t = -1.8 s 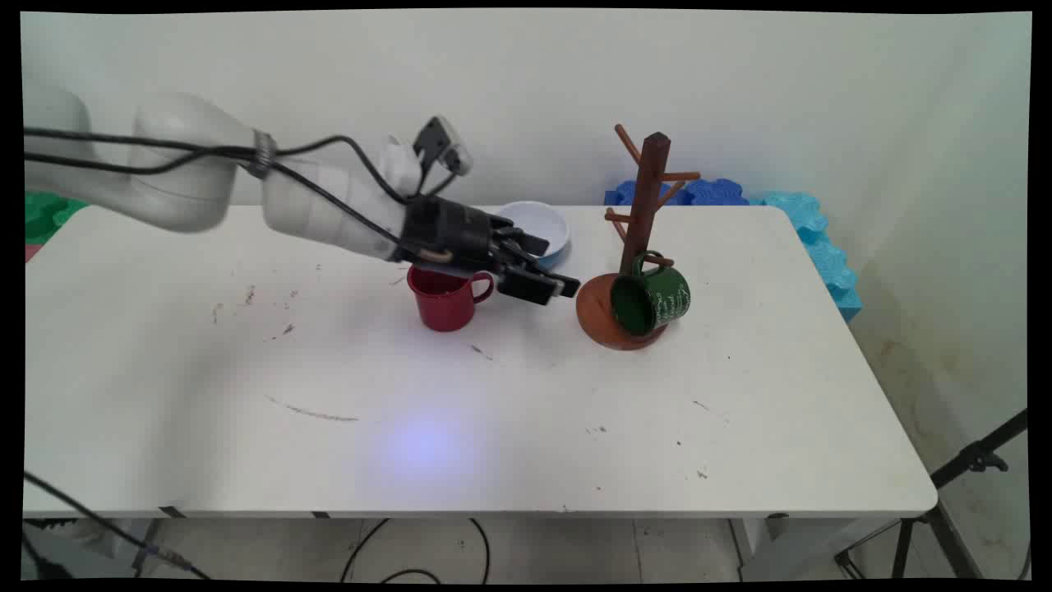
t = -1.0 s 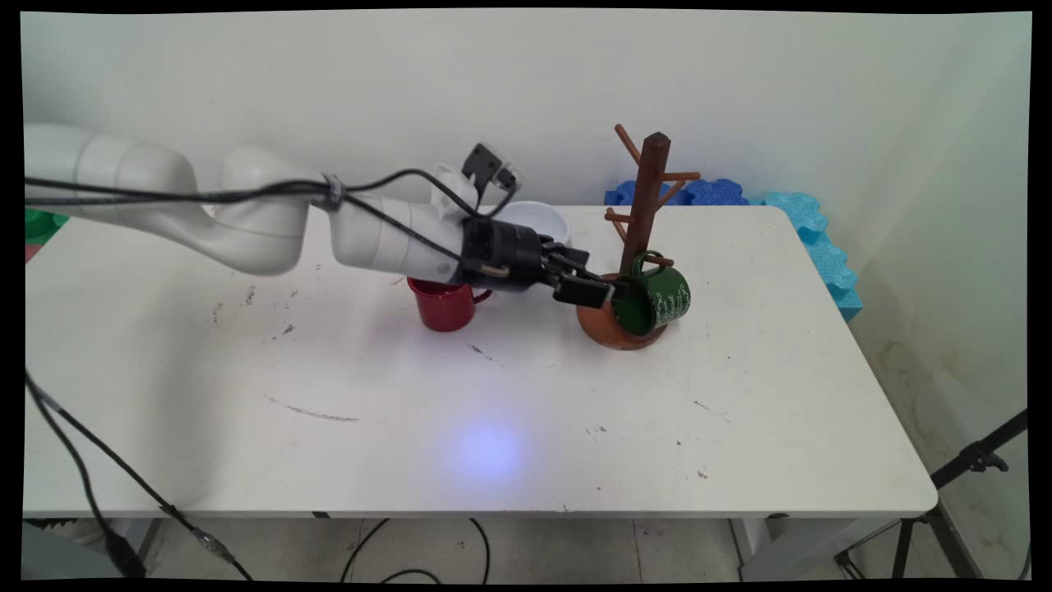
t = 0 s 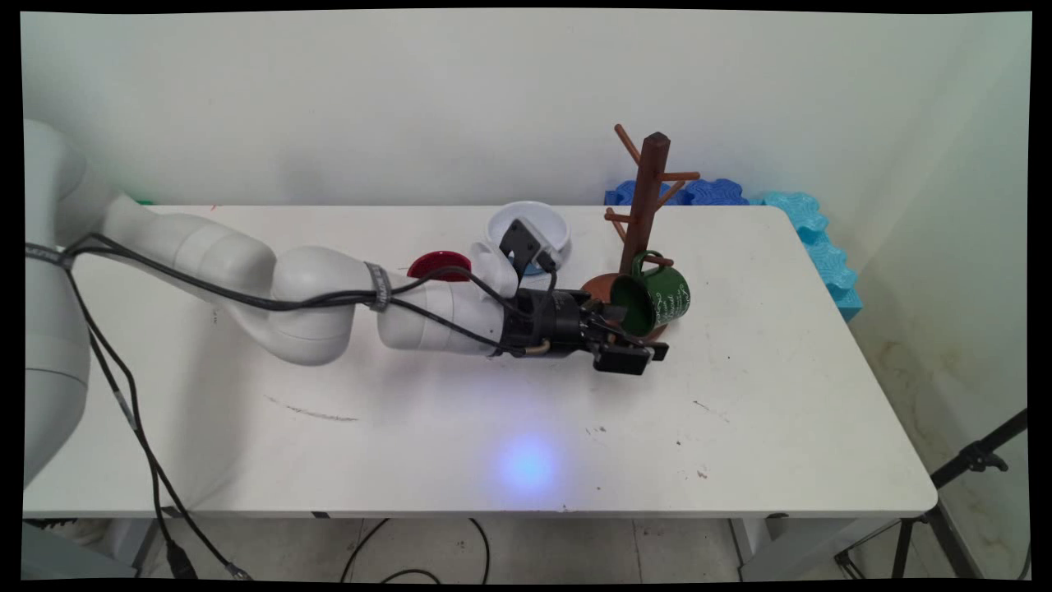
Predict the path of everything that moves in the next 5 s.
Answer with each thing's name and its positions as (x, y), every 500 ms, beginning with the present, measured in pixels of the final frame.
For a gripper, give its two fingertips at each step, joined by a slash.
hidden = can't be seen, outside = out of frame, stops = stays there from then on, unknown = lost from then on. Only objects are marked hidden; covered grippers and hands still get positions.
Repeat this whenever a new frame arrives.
green mug: (651, 298) (651, 298) (651, 298) (651, 298) (651, 298) (651, 296) (654, 288) (667, 286) (675, 290) (642, 304) (600, 311)
black robot gripper: (666, 352)/(626, 312) (670, 351)/(630, 312) (675, 349)/(634, 310) (685, 343)/(642, 306) (694, 337)/(650, 302) (677, 316)/(665, 307) (677, 307)/(669, 303) (690, 307)/(680, 303) (696, 315)/(686, 308) (657, 334)/(648, 326) (610, 344)/(603, 335)

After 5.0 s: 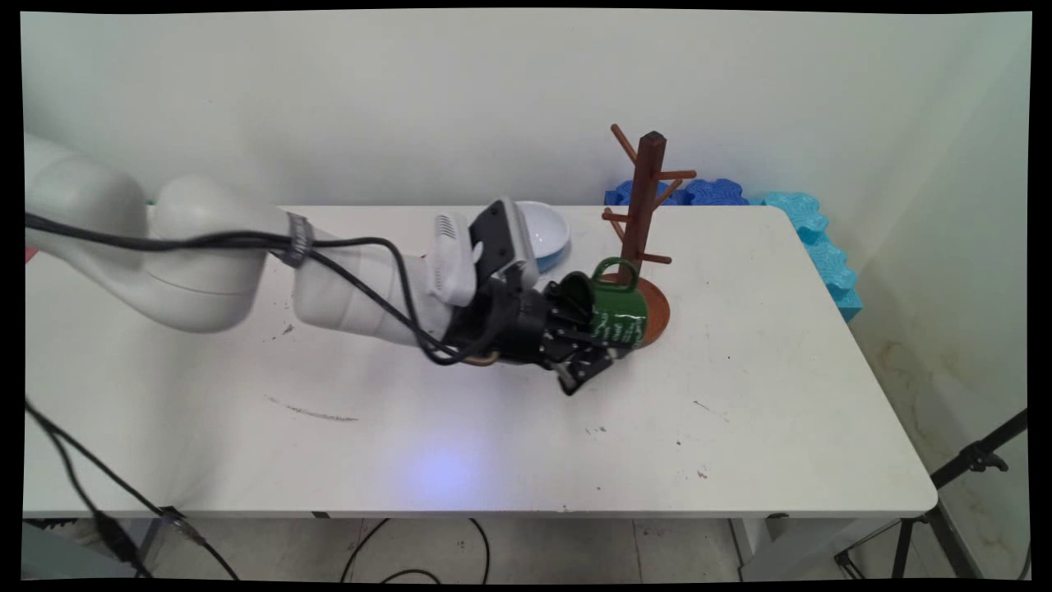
green mug: (600, 311) (567, 318) (464, 300) (389, 311) (398, 321) (429, 323) (449, 324) (447, 333) (447, 342) (451, 346) (456, 351)
black robot gripper: (610, 344)/(603, 335) (573, 352)/(567, 344) (469, 327)/(466, 320) (396, 336)/(394, 330) (400, 351)/(398, 343) (426, 357)/(424, 349) (443, 357)/(441, 349) (440, 363)/(439, 355) (441, 370)/(440, 362) (446, 374)/(445, 366) (451, 378)/(449, 370)

